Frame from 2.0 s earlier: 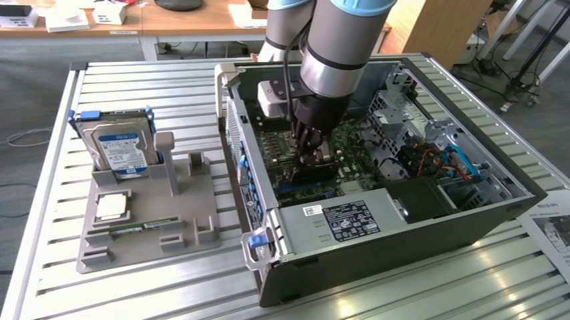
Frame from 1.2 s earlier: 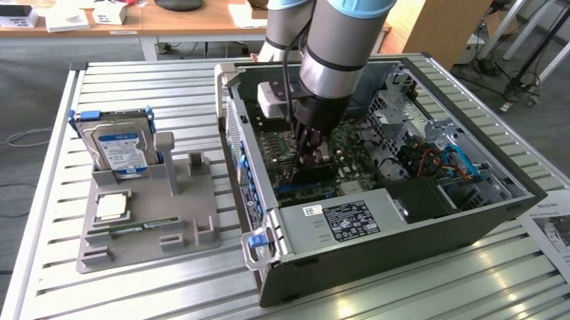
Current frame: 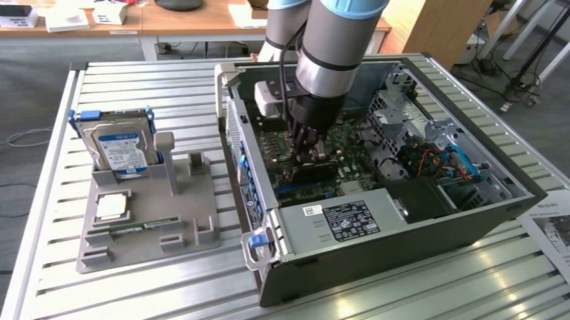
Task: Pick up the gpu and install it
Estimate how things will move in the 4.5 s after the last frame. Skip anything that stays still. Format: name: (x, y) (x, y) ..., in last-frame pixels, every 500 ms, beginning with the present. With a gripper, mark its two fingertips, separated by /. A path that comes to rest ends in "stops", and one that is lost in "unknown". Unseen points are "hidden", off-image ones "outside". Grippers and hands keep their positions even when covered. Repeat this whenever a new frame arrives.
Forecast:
gripper: (296, 164)/(297, 164) (296, 164)/(296, 164) (296, 165)/(296, 165) (296, 165)/(296, 165) (296, 165)/(296, 166) (296, 166)/(296, 166) (297, 159)/(297, 159) (300, 152)/(300, 152) (307, 149)/(307, 149) (310, 148)/(310, 149)

